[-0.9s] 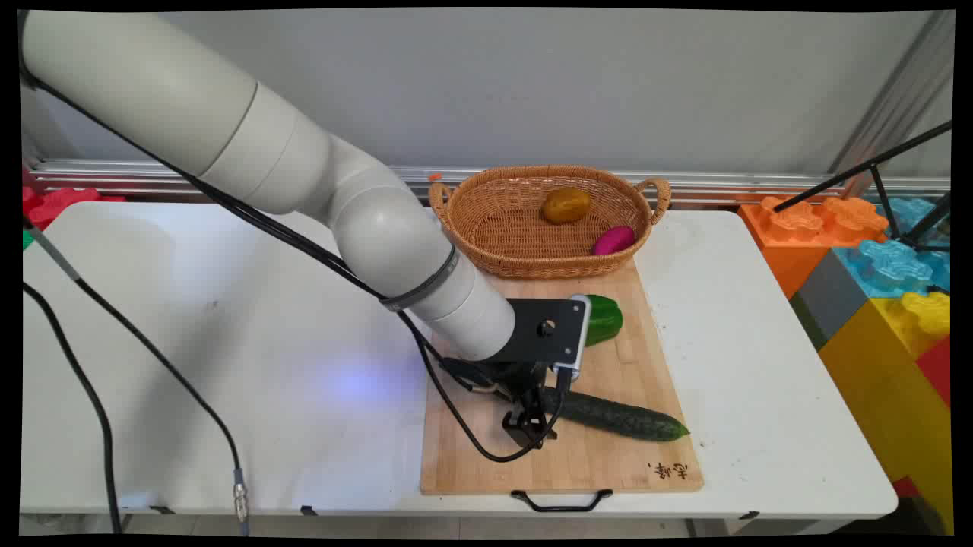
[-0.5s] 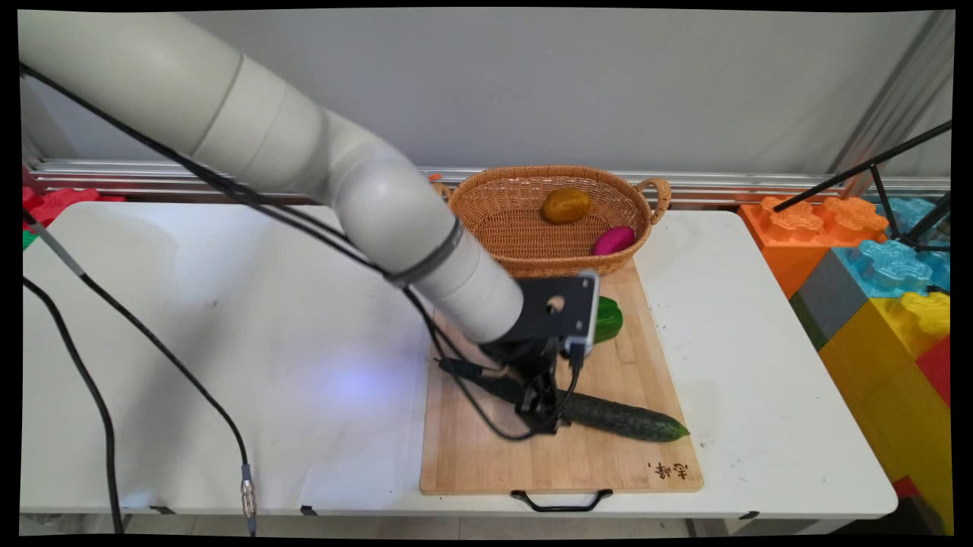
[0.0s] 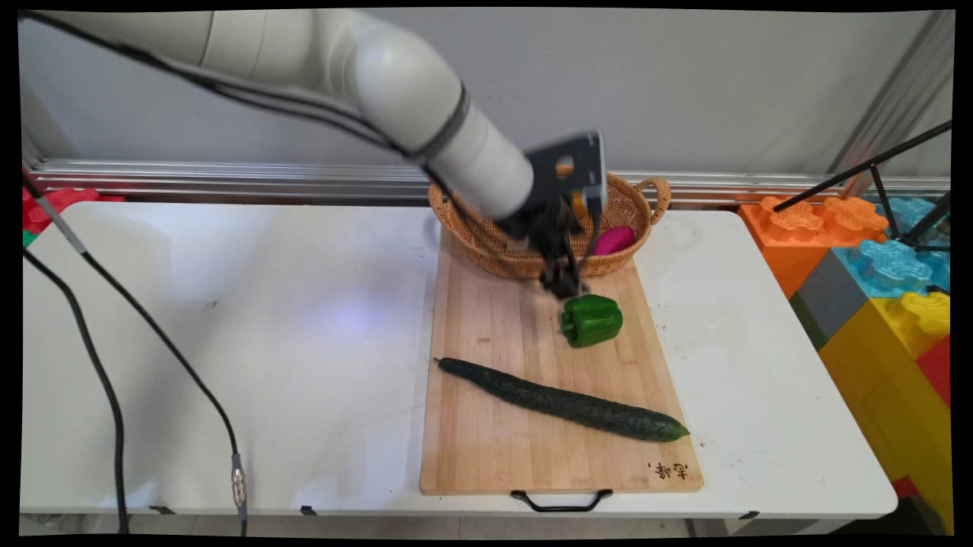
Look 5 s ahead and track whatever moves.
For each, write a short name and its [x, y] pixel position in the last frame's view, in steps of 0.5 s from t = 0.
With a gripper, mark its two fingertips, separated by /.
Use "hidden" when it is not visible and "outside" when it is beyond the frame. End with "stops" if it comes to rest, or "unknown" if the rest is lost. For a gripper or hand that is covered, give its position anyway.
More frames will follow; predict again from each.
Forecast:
yellow-brown potato: [566, 205] [566, 205] [566, 205] [566, 205] [566, 205] [566, 202] [570, 187] [581, 154] [572, 203] [547, 256] [511, 303]
black two-finger gripper: [567, 298]/[573, 269] [559, 252]/[560, 228] [551, 205]/[547, 186] [563, 208]/[557, 189] [579, 213]/[571, 194] [580, 209]/[574, 193] [583, 192]/[578, 178] [594, 160]/[589, 144] [584, 212]/[581, 193] [556, 269]/[556, 248] [517, 316]/[520, 294]

